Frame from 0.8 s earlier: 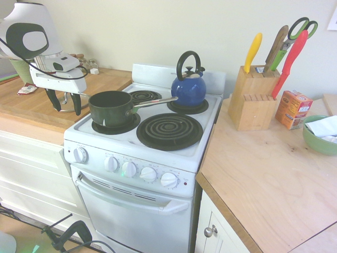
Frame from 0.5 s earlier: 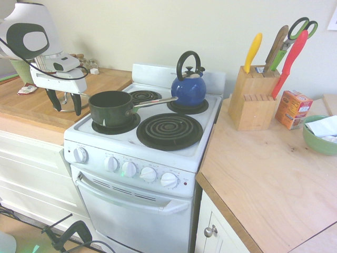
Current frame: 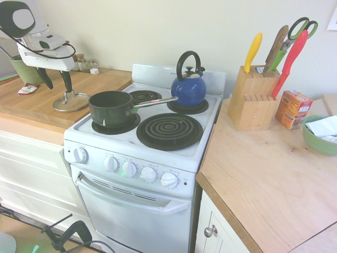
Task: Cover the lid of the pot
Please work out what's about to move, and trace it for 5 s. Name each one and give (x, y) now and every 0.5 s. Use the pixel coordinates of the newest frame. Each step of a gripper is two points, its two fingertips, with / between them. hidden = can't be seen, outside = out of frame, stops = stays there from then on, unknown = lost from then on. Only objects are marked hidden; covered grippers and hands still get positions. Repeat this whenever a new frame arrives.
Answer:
glass pot lid: (71, 101) (71, 101) (71, 101) (71, 101) (73, 102) (75, 101) (78, 84) (98, 82) (121, 87) (117, 90) (112, 92)
gripper: (69, 90)/(52, 87) (81, 93)/(66, 91) (83, 96)/(68, 93) (80, 96)/(70, 95) (78, 96)/(74, 96) (77, 96)/(77, 96) (78, 79)/(78, 79) (100, 65)/(100, 65) (121, 80)/(121, 80) (115, 79)/(115, 79) (110, 85)/(110, 85)

